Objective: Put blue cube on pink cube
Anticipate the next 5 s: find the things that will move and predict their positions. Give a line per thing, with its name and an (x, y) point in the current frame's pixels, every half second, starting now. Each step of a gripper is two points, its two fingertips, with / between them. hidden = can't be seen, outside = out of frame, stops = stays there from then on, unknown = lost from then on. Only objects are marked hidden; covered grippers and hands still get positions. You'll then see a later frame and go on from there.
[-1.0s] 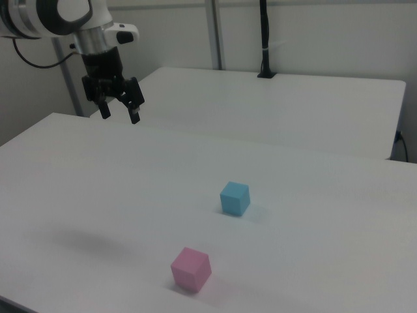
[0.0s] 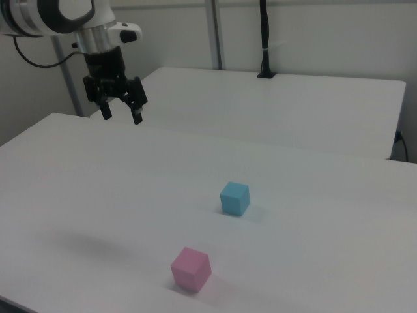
blue cube: (235, 198) (235, 198) (235, 198) (235, 198) (235, 198) (235, 198) (235, 198) (236, 195) (230, 180) (220, 159) (211, 137)
gripper: (139, 123)/(111, 119) (174, 132)/(141, 128) (213, 151)/(179, 146) (241, 166)/(211, 160) (250, 186)/(220, 182) (244, 196)/(217, 191) (246, 203)/(221, 198) (245, 203)/(228, 199) (241, 180)/(223, 177) (229, 154)/(210, 151) (225, 139)/(206, 137)

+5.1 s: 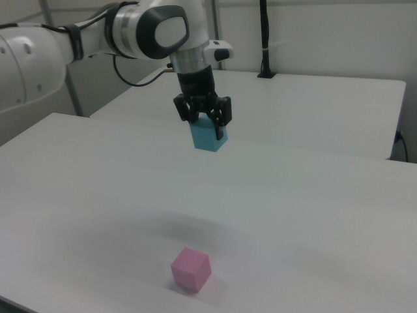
blue cube: (209, 132) (162, 162) (168, 205) (176, 236) (187, 250) stops
gripper: (221, 139)/(202, 137) (173, 172)/(150, 170) (175, 216)/(154, 212) (194, 247)/(172, 242) (200, 257)/(179, 251) (200, 258)/(180, 251) (204, 255)/(173, 244) (204, 230)/(171, 220) (181, 167)/(147, 162) (150, 126)/(119, 124) (135, 116)/(104, 114)

